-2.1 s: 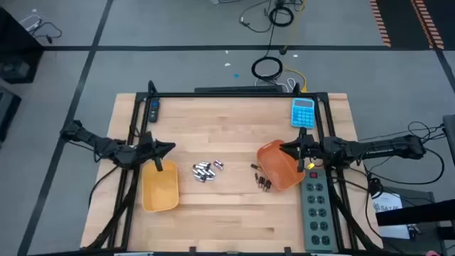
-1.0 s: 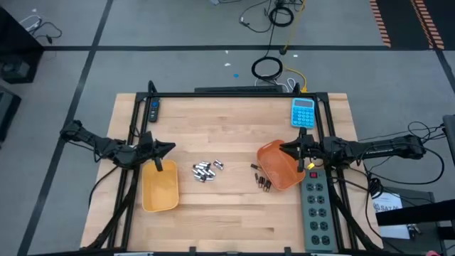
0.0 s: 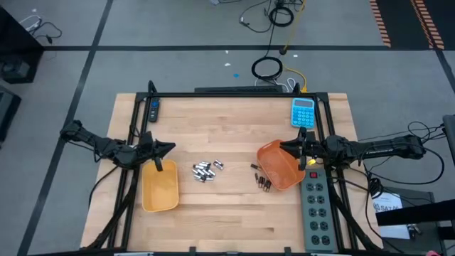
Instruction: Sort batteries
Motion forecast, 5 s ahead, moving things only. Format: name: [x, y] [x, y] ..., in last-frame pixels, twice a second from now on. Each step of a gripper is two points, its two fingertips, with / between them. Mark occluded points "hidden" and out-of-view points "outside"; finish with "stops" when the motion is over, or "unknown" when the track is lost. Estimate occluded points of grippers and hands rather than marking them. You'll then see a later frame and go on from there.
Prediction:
yellow tray: [160, 186] [160, 186] [160, 186] [160, 186] [160, 186] [160, 184] [161, 182] [161, 180] [163, 172] [165, 166] [166, 166]
robot's left gripper: [175, 144]/[176, 145] [175, 144]/[176, 145] [175, 142]/[175, 143] [173, 138]/[174, 139] [172, 136]/[172, 137] [174, 178]/[174, 179] [163, 180]/[163, 180] [166, 164]/[166, 164] [172, 149]/[172, 149] [173, 163]/[173, 163] [189, 161]/[189, 162]
robot's right gripper: [279, 146]/[280, 144] [279, 149]/[279, 146] [278, 148]/[278, 146] [271, 151]/[272, 148] [251, 155]/[251, 149] [251, 145]/[251, 139] [251, 144]/[250, 139] [251, 145]/[250, 140] [252, 141]/[252, 136] [249, 152]/[249, 147] [247, 170]/[246, 162]

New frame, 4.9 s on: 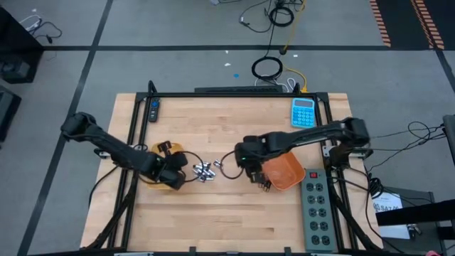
robot's left gripper: [184, 160]/[184, 160] [190, 156]/[193, 165] [191, 156]/[194, 163] [191, 156]/[194, 164] [191, 157]/[193, 164] [196, 160]/[198, 168] [198, 164]/[200, 172] stops
robot's right gripper: [247, 168]/[246, 161] [255, 169]/[253, 162] [252, 170]/[252, 164] [253, 169]/[252, 165] [247, 168]/[247, 167] [272, 158]/[272, 157] [276, 168]/[277, 166] [272, 160]/[274, 155] [249, 180]/[249, 169] [257, 183]/[255, 168] [256, 183]/[253, 169]

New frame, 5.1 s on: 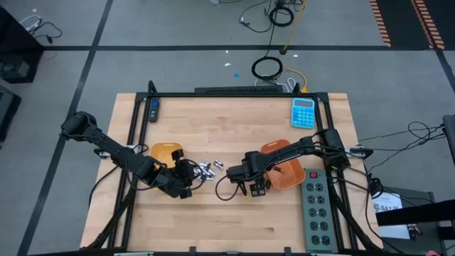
robot's right gripper: [256, 183]/[254, 169] [258, 184]/[255, 171] [259, 184]/[258, 175] [259, 183]/[258, 176] [256, 185]/[255, 178] [259, 172]/[258, 164] [277, 171]/[278, 163] [278, 170]/[279, 159] [254, 183]/[254, 171] [261, 192]/[260, 175] [262, 191]/[261, 174]

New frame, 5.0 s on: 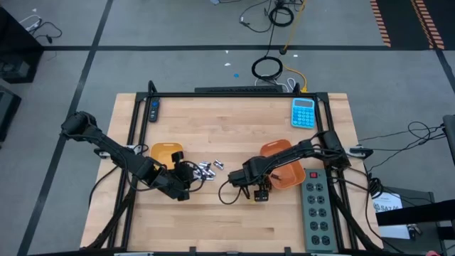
robot's left gripper: [197, 170]/[198, 178] [197, 170]/[198, 178] [197, 170]/[198, 178] [196, 170]/[197, 178] [201, 172]/[202, 180] [206, 179]/[206, 188] [208, 183]/[207, 191] stops
robot's right gripper: [262, 191]/[261, 174] [264, 189]/[262, 178] [262, 190]/[260, 182] [260, 179]/[259, 169] [275, 173]/[276, 164] [275, 175]/[278, 162] [257, 185]/[258, 173] [262, 193]/[261, 181] [262, 192]/[261, 175] stops

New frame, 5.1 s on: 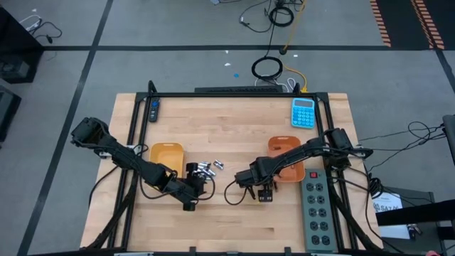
robot's left gripper: [207, 183]/[207, 192] [207, 183]/[207, 192] [210, 182]/[210, 190] [214, 178]/[213, 186] [217, 175]/[216, 184] [214, 185]/[215, 194] [206, 190]/[208, 199] stops
robot's right gripper: [265, 191]/[264, 176] [264, 188]/[263, 181] [264, 180]/[264, 173] [280, 165]/[282, 157] [282, 168]/[287, 154] [265, 183]/[264, 170] [278, 196]/[268, 189] [277, 187]/[268, 183] [269, 186]/[260, 183] [261, 181]/[252, 177] [256, 177]/[247, 173]

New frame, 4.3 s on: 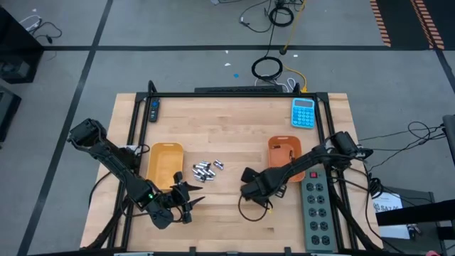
robot's left gripper: [203, 188]/[205, 197] [203, 189]/[205, 198] [203, 190]/[205, 199] [203, 191]/[205, 200] [203, 191]/[205, 200] [203, 191]/[205, 200] [203, 191]/[205, 200] [203, 188]/[205, 197] [206, 179]/[208, 187] [207, 178]/[209, 186] [207, 182]/[209, 190]
robot's right gripper: [264, 183]/[255, 179] [256, 179]/[247, 174] [244, 169]/[237, 163] [246, 176]/[239, 169] [250, 175]/[244, 170] [252, 171]/[248, 168] [249, 169]/[249, 168] [258, 154]/[258, 154] [292, 156]/[293, 155] [288, 162]/[289, 156] [257, 171]/[258, 163]

